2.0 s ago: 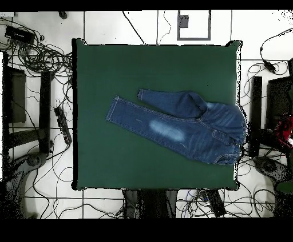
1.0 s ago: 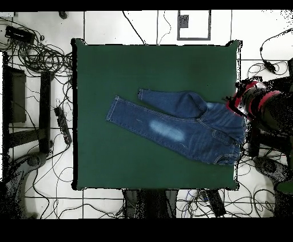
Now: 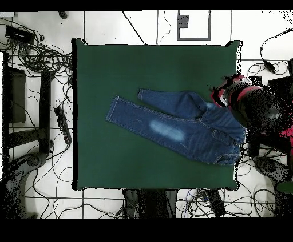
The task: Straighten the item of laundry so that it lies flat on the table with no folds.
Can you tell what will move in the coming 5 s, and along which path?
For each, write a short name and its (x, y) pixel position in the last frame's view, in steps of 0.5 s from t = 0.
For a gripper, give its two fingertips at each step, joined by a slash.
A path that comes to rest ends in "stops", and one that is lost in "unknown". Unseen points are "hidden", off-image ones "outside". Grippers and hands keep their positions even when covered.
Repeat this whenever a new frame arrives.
gripper: (217, 88)/(226, 80) (210, 78)/(220, 71) (197, 75)/(206, 68) (183, 75)/(192, 69) (173, 70)/(183, 65) (169, 69)/(178, 65) (163, 76)/(171, 72) (160, 75)/(169, 72) (154, 80)/(162, 77) (149, 87)/(157, 83) (151, 87)/(159, 83)

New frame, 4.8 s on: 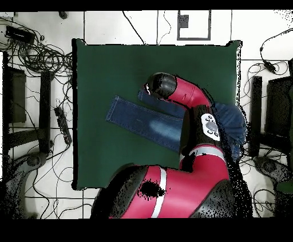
gripper: (151, 87)/(158, 83) (154, 89)/(161, 86) (157, 94)/(165, 91) (157, 95)/(165, 92) (157, 95)/(165, 93) (155, 100)/(162, 98) (154, 101)/(161, 98) (154, 99)/(162, 96) (153, 98)/(161, 96) (152, 99)/(160, 96) (139, 96)/(147, 93)

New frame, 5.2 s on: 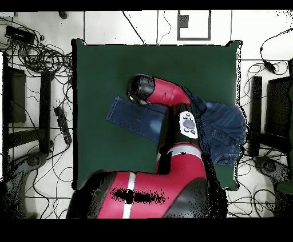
gripper: (135, 95)/(143, 92) (133, 92)/(141, 89) (133, 92)/(141, 89) (134, 92)/(142, 90) (141, 93)/(150, 90) (145, 93)/(153, 91) (145, 94)/(153, 91) stops

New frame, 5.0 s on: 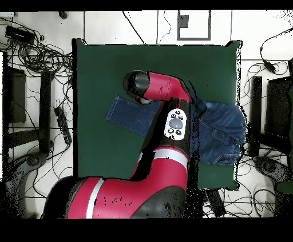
gripper: (145, 96)/(154, 93) (145, 94)/(154, 92) (145, 98)/(154, 95) (145, 99)/(153, 97) (145, 98)/(154, 96) (146, 93)/(154, 90) (146, 91)/(155, 88) (146, 94)/(155, 91) (146, 94)/(154, 92) (146, 94)/(154, 92) (148, 97)/(149, 97)

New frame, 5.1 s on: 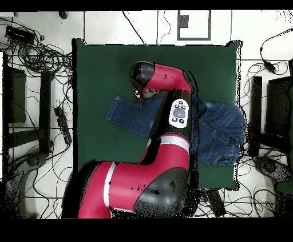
blue jeans: (187, 127) (187, 128) (188, 127) (189, 124) (191, 120) (191, 117) (191, 114) (190, 114) stops
gripper: (148, 100)/(148, 100) (147, 105)/(147, 105) (152, 98)/(152, 98) (168, 74)/(168, 74) (187, 52)/(188, 52) (184, 41)/(184, 41) (180, 35)/(180, 35) (170, 40)/(170, 40) (154, 64)/(154, 64) (156, 67)/(157, 67) (155, 63)/(165, 60)

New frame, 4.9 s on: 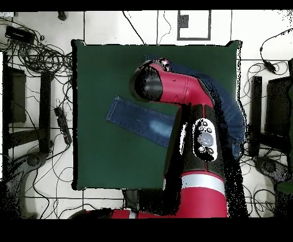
gripper: (154, 64)/(164, 61) (158, 58)/(168, 54) (162, 57)/(172, 54) (180, 63)/(190, 61) (179, 69)/(188, 68) (176, 67)/(186, 66) (172, 73)/(181, 72) (173, 84)/(182, 84) (179, 83)/(188, 83) (190, 75)/(200, 75) (203, 74)/(213, 75)

